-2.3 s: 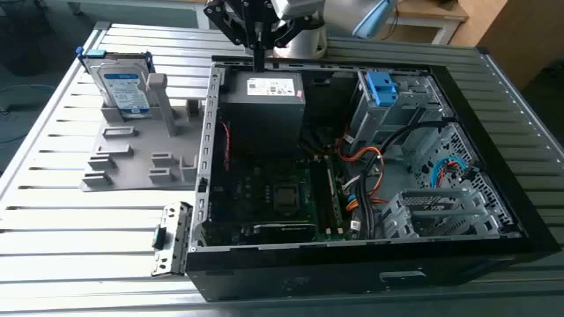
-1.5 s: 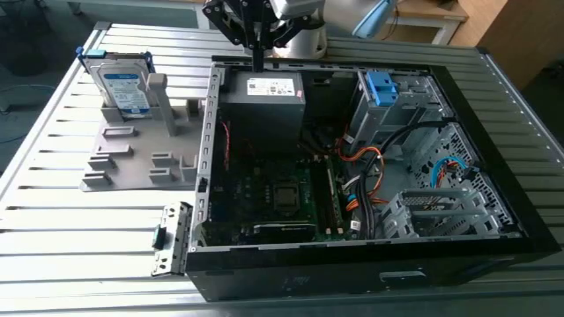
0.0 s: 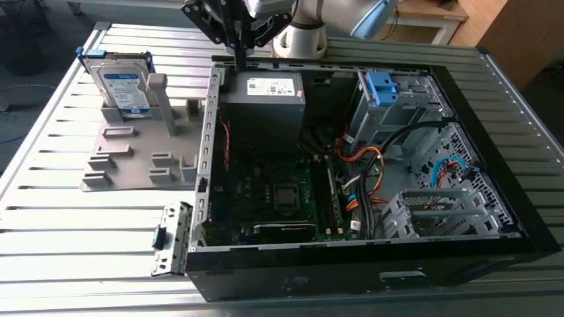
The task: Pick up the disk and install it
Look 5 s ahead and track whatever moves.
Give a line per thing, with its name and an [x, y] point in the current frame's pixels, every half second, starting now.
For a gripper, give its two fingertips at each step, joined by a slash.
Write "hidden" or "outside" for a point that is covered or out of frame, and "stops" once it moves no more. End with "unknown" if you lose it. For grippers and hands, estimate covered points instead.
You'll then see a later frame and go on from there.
gripper: [247, 71]/[246, 71] [242, 71]/[242, 71] [237, 71]/[237, 71] [232, 71]/[231, 70] [227, 70]/[226, 70] [222, 70]/[222, 70] [217, 70]/[217, 70] [211, 70]/[211, 70] [205, 70]/[205, 70] [200, 70]/[199, 70] [194, 70]/[194, 70]

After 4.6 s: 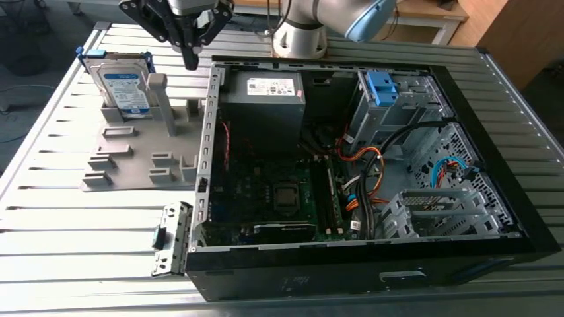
gripper: [198, 70]/[198, 70] [193, 70]/[193, 70] [189, 70]/[189, 70] [186, 70]/[186, 70] [183, 70]/[182, 70] [177, 70]/[177, 70] [172, 70]/[172, 70] [166, 70]/[166, 70] [161, 70]/[161, 69] [155, 69]/[154, 69] [150, 69]/[149, 69]

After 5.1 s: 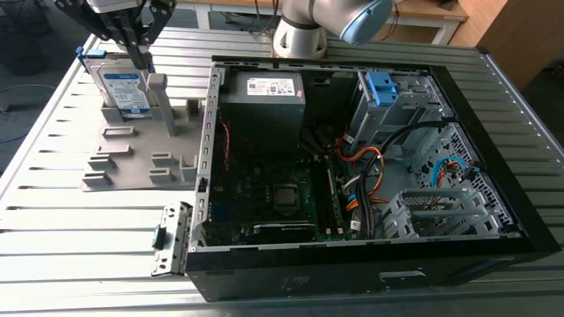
gripper: [149, 69]/[148, 69] [144, 69]/[144, 69] [140, 69]/[139, 69] [135, 69]/[135, 69] [130, 69]/[130, 69] [125, 69]/[125, 69] [119, 70]/[118, 70] [110, 70]/[110, 70] [109, 69]/[108, 69] [109, 65]/[108, 65] [106, 63]/[105, 63]

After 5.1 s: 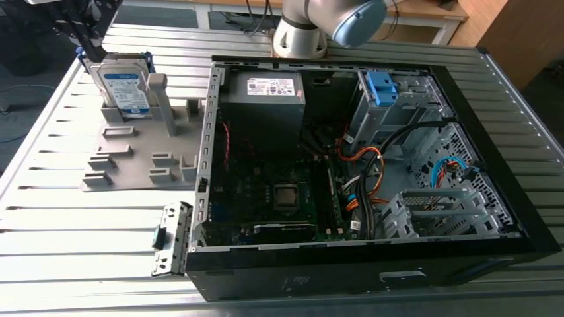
gripper: [105, 63]/[104, 63] [100, 63]/[100, 63] [96, 63]/[95, 63] [91, 64]/[90, 64] [86, 64]/[86, 64] [82, 63]/[81, 63] [78, 62]/[78, 62] [78, 61]/[77, 61] [84, 61]/[84, 61] [93, 62]/[92, 62] [99, 62]/[99, 62]

